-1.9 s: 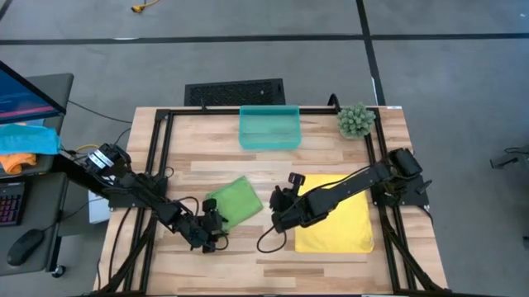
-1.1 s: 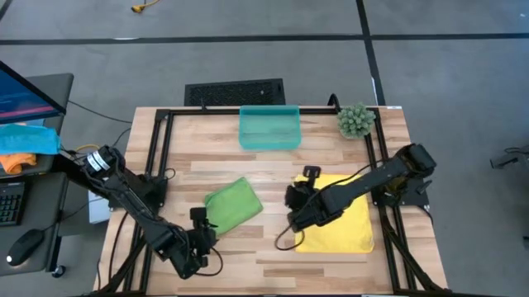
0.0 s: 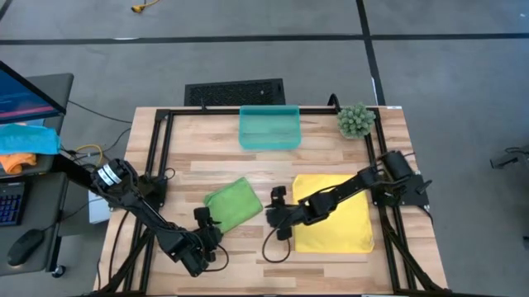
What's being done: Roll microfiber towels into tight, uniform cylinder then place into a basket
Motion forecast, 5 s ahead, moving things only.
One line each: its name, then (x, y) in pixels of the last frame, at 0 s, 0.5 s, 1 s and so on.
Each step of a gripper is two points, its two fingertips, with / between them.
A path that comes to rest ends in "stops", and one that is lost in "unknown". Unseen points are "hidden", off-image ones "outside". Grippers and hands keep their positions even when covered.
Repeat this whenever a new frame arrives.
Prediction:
green microfiber towel: (233, 205) (233, 205) (233, 205) (233, 205) (233, 205) (233, 205) (236, 207) (238, 209) (241, 210) (244, 205) (245, 201)
robot's left gripper: (221, 223)/(223, 233) (221, 222)/(222, 233) (220, 222)/(222, 233) (220, 222)/(222, 233) (220, 222)/(222, 232) (220, 221)/(224, 231) (221, 226)/(222, 229) (219, 230)/(219, 231) (216, 218)/(216, 218) (220, 207)/(220, 208) (218, 204)/(219, 204)
robot's right gripper: (265, 215)/(264, 207) (260, 213)/(258, 202) (258, 218)/(256, 207) (257, 215)/(255, 204) (258, 213)/(256, 203) (259, 216)/(257, 206) (261, 219)/(261, 216) (261, 232)/(261, 231) (259, 233)/(259, 232) (260, 229)/(260, 229) (260, 226)/(260, 223)

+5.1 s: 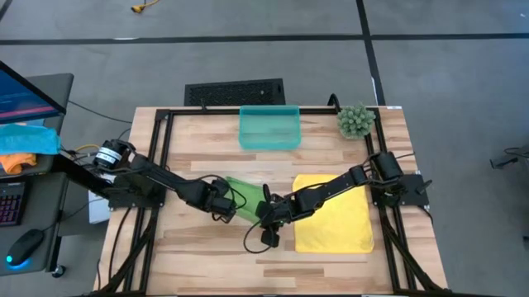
robot's left gripper: (218, 204)/(218, 204) (217, 204)/(218, 204) (217, 204)/(218, 204) (217, 204)/(218, 204) (217, 203)/(219, 204) (214, 200)/(218, 207) (208, 205)/(211, 214) (220, 211)/(220, 221) (220, 201)/(221, 210) stops
robot's right gripper: (260, 227)/(261, 223) (255, 244)/(253, 239) (250, 228)/(249, 223) (252, 214)/(251, 210) (255, 211)/(255, 207) (255, 212)/(255, 208) (256, 212)/(256, 208) (256, 212)/(256, 208) (256, 212)/(256, 208) (256, 216)/(256, 212) (257, 220)/(256, 212)

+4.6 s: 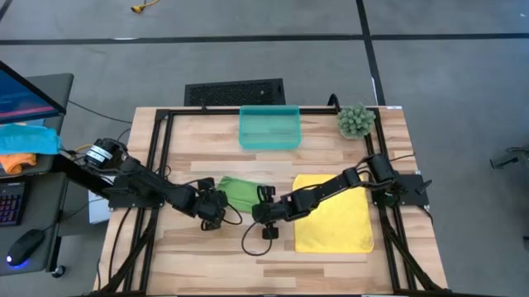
green microfiber towel: (241, 196) (242, 196) (242, 196) (242, 195) (242, 194) (241, 194) (240, 199) (239, 218) (238, 223) (238, 218) (239, 212)
robot's left gripper: (220, 200)/(221, 208) (220, 201)/(221, 210) (219, 201)/(221, 210) (219, 201)/(221, 210) (220, 202)/(221, 210) (220, 202)/(221, 212) (219, 211)/(219, 211) (215, 243)/(215, 243) (216, 224)/(216, 224) (217, 209)/(218, 209) (215, 207)/(216, 207)
robot's right gripper: (256, 217)/(256, 212) (259, 221)/(257, 211) (258, 225)/(255, 214) (259, 216)/(257, 207) (260, 208)/(259, 199) (260, 207)/(260, 206) (260, 216)/(260, 215) (261, 247)/(261, 246) (260, 235)/(260, 234) (257, 235)/(258, 233) (253, 232)/(254, 228)

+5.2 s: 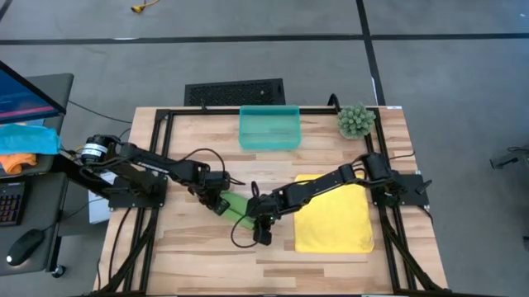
robot's left gripper: (215, 207)/(216, 208) (215, 208)/(215, 208) (215, 208)/(215, 208) (214, 208)/(215, 208) (214, 208)/(215, 209) (215, 206)/(216, 208) (214, 203)/(219, 209) (210, 195)/(214, 203) (219, 208)/(217, 218) (220, 202)/(220, 211) (219, 197)/(219, 206)
robot's right gripper: (254, 232)/(255, 227) (263, 232)/(264, 227) (252, 240)/(250, 235) (249, 222)/(248, 217) (254, 210)/(255, 205) (255, 211)/(256, 206) (256, 213)/(256, 208) stops

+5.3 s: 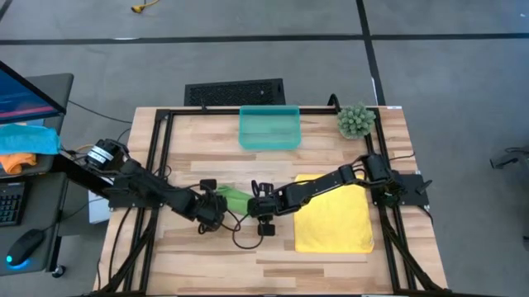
green microfiber towel: (236, 201) (238, 209) (239, 216) (238, 217) (237, 217) (237, 216) (235, 218) (233, 223) (230, 234) stops
robot's left gripper: (218, 201)/(218, 204) (219, 211)/(219, 212) (218, 222)/(218, 222) (216, 224)/(216, 224) (216, 225)/(216, 225) (215, 225)/(215, 225) (215, 225)/(215, 225) (210, 232)/(210, 233) stops
robot's right gripper: (258, 217)/(258, 214) (260, 226)/(260, 222) (261, 235)/(259, 226) (262, 239)/(260, 230) (253, 236)/(250, 229) (252, 223)/(250, 217) (252, 223)/(252, 218) (252, 239)/(251, 238) (250, 253)/(250, 253) (252, 245)/(251, 244) (249, 247)/(249, 243)

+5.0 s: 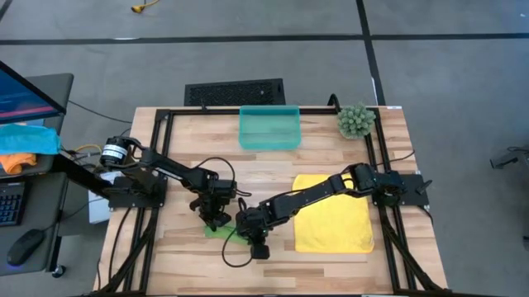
robot's left gripper: (211, 230)/(211, 230) (211, 230)/(211, 230) (211, 230)/(211, 231) (211, 230)/(211, 231) (211, 230)/(211, 231) (211, 231)/(211, 231) (212, 230)/(214, 233) (214, 226)/(217, 231) (213, 218)/(214, 225) (218, 232)/(216, 240) (217, 224)/(217, 232)
robot's right gripper: (249, 247)/(249, 243) (252, 242)/(252, 238) (265, 230)/(265, 226) (248, 240)/(247, 235) (246, 230)/(246, 226) (252, 226)/(252, 222) stops

